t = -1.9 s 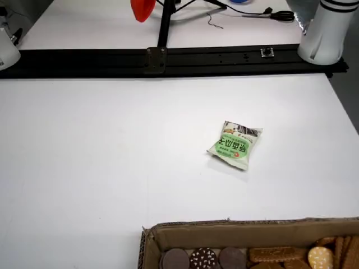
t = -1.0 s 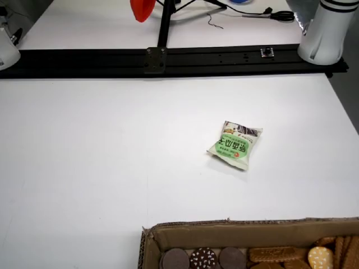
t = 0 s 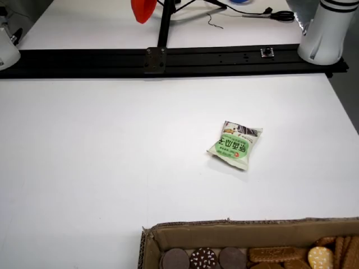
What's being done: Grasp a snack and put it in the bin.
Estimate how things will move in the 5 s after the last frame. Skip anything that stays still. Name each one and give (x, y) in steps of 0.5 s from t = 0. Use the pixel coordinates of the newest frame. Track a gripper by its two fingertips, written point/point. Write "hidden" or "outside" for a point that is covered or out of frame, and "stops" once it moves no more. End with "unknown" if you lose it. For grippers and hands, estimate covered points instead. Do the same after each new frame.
red gripper: (140, 21)/(141, 23) (140, 23)/(141, 24) (148, 27)/(149, 30) (170, 37)/(181, 44) (189, 51)/(211, 63) (200, 70)/(228, 87) (211, 89)/(245, 111) (219, 102)/(254, 125) (217, 118)/(251, 141) (218, 133)/(250, 154) (223, 140)/(251, 157)

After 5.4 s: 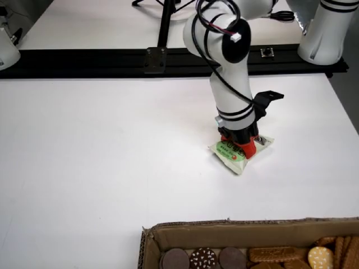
green and white snack packet: (241, 149) (236, 148) (221, 144) (225, 129) (229, 116) (232, 108) (236, 99) (263, 119) (268, 154) (260, 200) (251, 245)
red gripper: (227, 144)/(249, 158) (231, 152)/(239, 157) (217, 148)/(224, 153) (222, 135)/(228, 140) (226, 125)/(232, 129) (230, 117)/(235, 122) (233, 109)/(238, 114) (256, 131)/(264, 138) (262, 156)/(274, 168) (256, 184)/(276, 203) (250, 212)/(277, 237)

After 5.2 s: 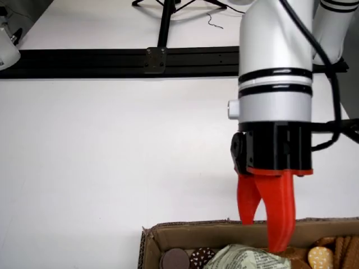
red gripper: (247, 224)/(277, 251) (250, 227)/(254, 230) (207, 180)/(208, 183) (177, 131)/(177, 133) (172, 83)/(173, 85) (173, 54)/(174, 56) (167, 43)/(168, 44) (162, 39)/(164, 41) (152, 41)/(153, 42) stops

